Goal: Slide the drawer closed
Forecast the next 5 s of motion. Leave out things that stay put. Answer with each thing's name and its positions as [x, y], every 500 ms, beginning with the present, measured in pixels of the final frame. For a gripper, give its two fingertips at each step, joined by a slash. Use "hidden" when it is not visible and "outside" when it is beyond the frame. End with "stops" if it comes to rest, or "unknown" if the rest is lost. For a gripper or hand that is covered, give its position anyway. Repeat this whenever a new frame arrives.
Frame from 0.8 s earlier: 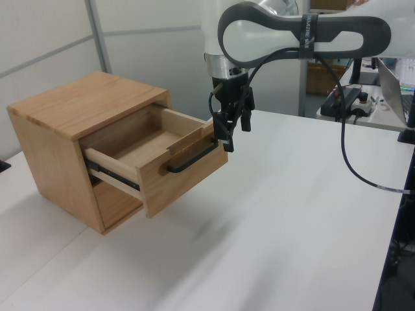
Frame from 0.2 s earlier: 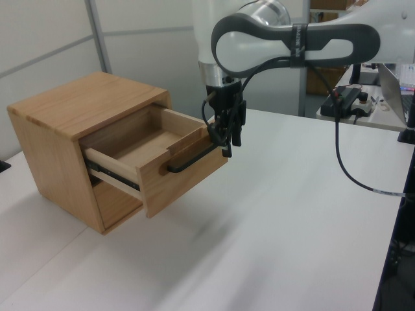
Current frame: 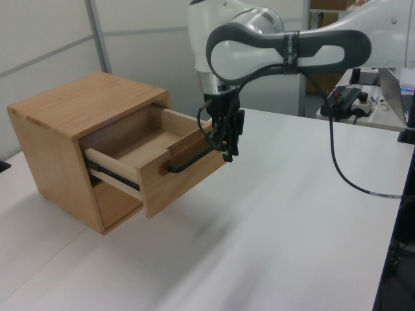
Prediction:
wooden drawer with black handle: [156, 155] [156, 155] [148, 151] [138, 146] [125, 139] [115, 134] [109, 131] stops
gripper: [234, 154]/[228, 161] [217, 168]/[217, 168] [201, 165]/[201, 165] [180, 160]/[180, 160] [162, 150]/[162, 151] [153, 140]/[152, 140] [148, 136]/[148, 136] [148, 137]/[148, 137] [161, 142]/[160, 142] [202, 147]/[200, 148] [229, 129]/[220, 141]

